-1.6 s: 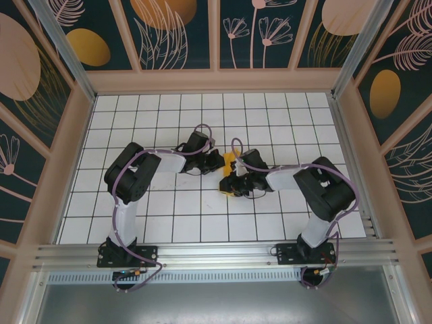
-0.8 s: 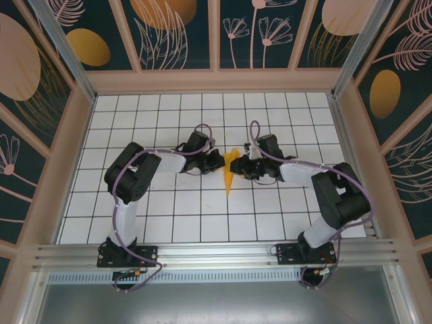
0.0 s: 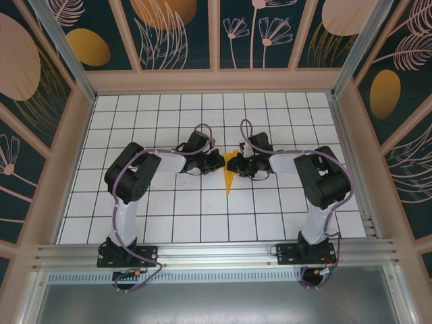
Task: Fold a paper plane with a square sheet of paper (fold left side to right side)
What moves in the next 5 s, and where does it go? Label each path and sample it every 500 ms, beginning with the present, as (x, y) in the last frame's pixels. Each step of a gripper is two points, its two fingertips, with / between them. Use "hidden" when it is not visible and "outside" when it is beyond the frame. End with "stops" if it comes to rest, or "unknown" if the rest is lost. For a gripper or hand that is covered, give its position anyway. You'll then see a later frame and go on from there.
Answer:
robot's left gripper: (224, 165)/(225, 165) (224, 165)/(226, 164) (211, 163)/(214, 162) (230, 181)/(232, 180) (232, 183)/(234, 181) (229, 186)/(232, 184) stops
robot's right gripper: (227, 169)/(230, 171) (228, 171)/(231, 172) (228, 170)/(231, 172) (228, 170)/(231, 172) (228, 170)/(231, 172) (228, 170)/(231, 172) (227, 169)/(231, 171) (230, 162)/(233, 163) (231, 156)/(235, 157) (236, 148)/(241, 150) (240, 156)/(242, 157)

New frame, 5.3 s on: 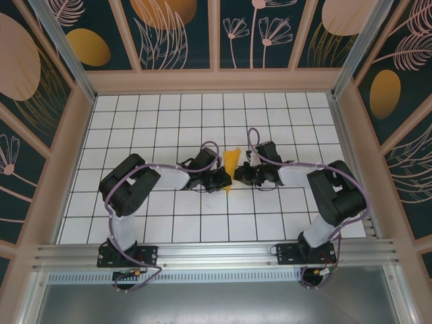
orange paper plane: (231, 167) (231, 167) (231, 167) (231, 167) (230, 166) (230, 166) (230, 166) (230, 166) (231, 165) (234, 160) (236, 157)
robot's left gripper: (230, 185)/(231, 185) (229, 185)/(230, 184) (229, 185)/(230, 184) (229, 185)/(231, 184) (230, 185)/(231, 184) (230, 185)/(231, 184) (230, 184)/(231, 183) (230, 185)/(231, 184) (229, 191)/(231, 190) (229, 195)/(230, 195) (222, 194)/(227, 193)
robot's right gripper: (233, 178)/(235, 178) (230, 175)/(231, 176) (232, 169)/(233, 170) (226, 169)/(227, 170) (227, 169)/(229, 170) (232, 158)/(234, 158) (234, 151)/(236, 152) (235, 150)/(237, 150) (234, 150)/(237, 151) (236, 143)/(241, 145) (238, 136)/(246, 139)

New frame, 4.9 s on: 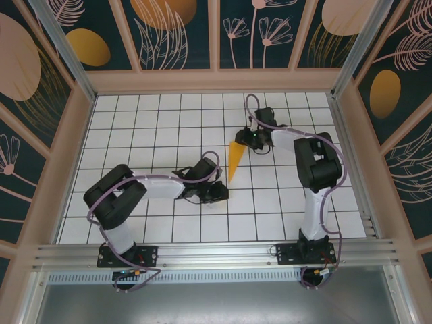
orange paper plane: (236, 157) (236, 157) (235, 157) (234, 157) (230, 161) (237, 167) (237, 167) (236, 167) (227, 166) (222, 165) (221, 165)
robot's left gripper: (225, 198)/(228, 197) (203, 170)/(213, 168) (192, 160)/(203, 158) (187, 157)/(200, 155) (174, 152)/(193, 148) (173, 152)/(196, 146) (172, 152)/(197, 146) stops
robot's right gripper: (237, 140)/(243, 143) (240, 128)/(253, 131) (235, 155)/(245, 157) (239, 156)/(239, 156) (236, 163)/(236, 163) (245, 161)/(253, 162) (235, 174)/(244, 173) (237, 178)/(241, 178) (229, 174)/(231, 174) (222, 174)/(223, 174) (221, 175)/(224, 176)

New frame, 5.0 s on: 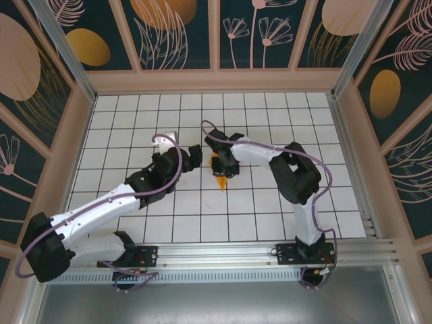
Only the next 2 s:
robot's left gripper: (169, 152)/(194, 147) (170, 152)/(195, 148) (165, 145)/(190, 139) (129, 129)/(153, 119) (113, 148)/(138, 141)
robot's right gripper: (221, 175)/(224, 175) (221, 173)/(225, 173) (225, 146)/(238, 147) (283, 130)/(307, 138) (295, 149)/(318, 155)

